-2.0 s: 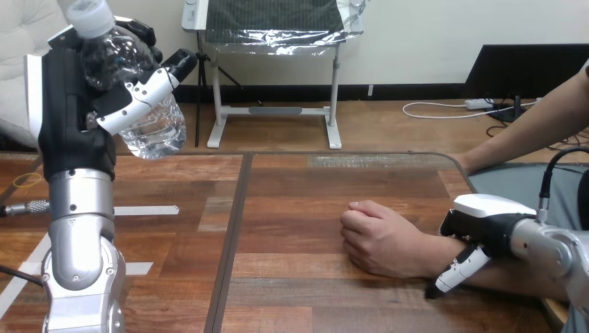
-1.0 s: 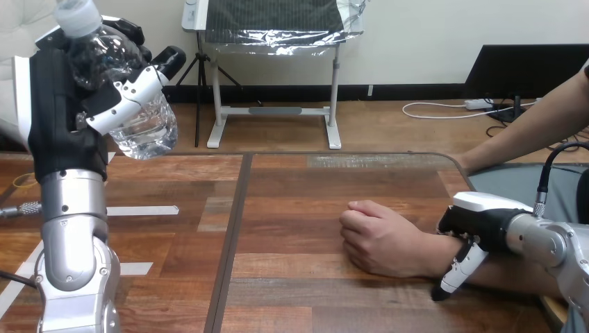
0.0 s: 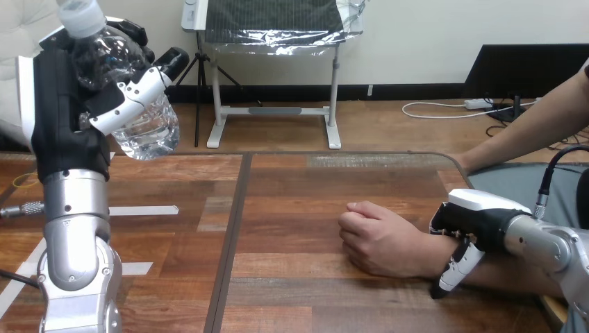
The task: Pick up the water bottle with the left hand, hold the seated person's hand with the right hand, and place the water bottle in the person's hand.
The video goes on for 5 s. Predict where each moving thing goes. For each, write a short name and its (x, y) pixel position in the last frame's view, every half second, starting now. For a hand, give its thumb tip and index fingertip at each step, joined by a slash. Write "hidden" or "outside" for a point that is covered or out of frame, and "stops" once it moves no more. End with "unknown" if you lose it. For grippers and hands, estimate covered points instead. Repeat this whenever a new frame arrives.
clear plastic water bottle: (120, 85) (124, 89) (129, 93) (133, 98) (139, 104) (147, 109) (156, 117) (164, 123) (176, 129) (205, 134) (234, 140)
left robot hand: (183, 55)/(144, 36) (186, 61)/(148, 42) (189, 66)/(152, 48) (192, 72)/(156, 55) (195, 79)/(162, 61) (203, 85)/(170, 67) (209, 93)/(177, 75) (215, 98)/(184, 83) (224, 101)/(193, 89) (249, 107)/(221, 95) (274, 114)/(250, 101)
right robot hand: (435, 294)/(433, 236) (436, 296)/(434, 236) (438, 297)/(435, 236) (438, 294)/(436, 232) (437, 279)/(435, 216) (435, 266)/(433, 204) (435, 259)/(433, 197) (436, 258)/(434, 195) (434, 254)/(434, 192) (426, 248)/(427, 188) (417, 244)/(419, 184)
person's hand: (347, 206)/(346, 224) (348, 205)/(345, 224) (350, 203)/(345, 224) (353, 195)/(341, 215) (353, 175)/(323, 198) (351, 160)/(314, 186) (350, 153)/(311, 180) (350, 152)/(311, 181) (347, 152)/(310, 180) (339, 151)/(300, 187) (329, 150)/(289, 195)

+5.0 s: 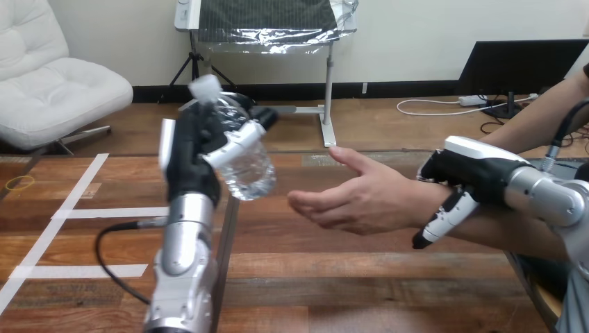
clear plastic water bottle: (234, 140) (257, 143) (273, 142) (275, 135) (269, 128) (269, 127) (270, 127) (271, 127) (274, 128) (276, 130) (283, 143)
left robot hand: (274, 114)/(250, 101) (296, 119)/(271, 104) (318, 121)/(293, 106) (319, 115)/(292, 100) (313, 110)/(287, 94) (313, 109)/(287, 93) (314, 110)/(288, 93) (315, 109)/(290, 91) (312, 101)/(289, 80) (309, 94)/(288, 69) (273, 74)/(271, 62)
right robot hand: (417, 244)/(419, 184) (403, 240)/(404, 181) (386, 233)/(387, 176) (372, 230)/(374, 172) (363, 227)/(364, 170) (362, 227)/(364, 169) (362, 227)/(364, 169) (363, 228)/(365, 171) (359, 225)/(365, 174) (355, 222)/(364, 177) (356, 225)/(359, 178)
person's hand: (329, 150)/(289, 195) (317, 149)/(273, 208) (303, 140)/(263, 191) (301, 134)/(261, 183) (297, 130)/(258, 179) (297, 129)/(258, 178) (298, 129)/(258, 178) (299, 128)/(260, 178) (300, 126)/(261, 179) (301, 124)/(262, 179) (306, 137)/(270, 190)

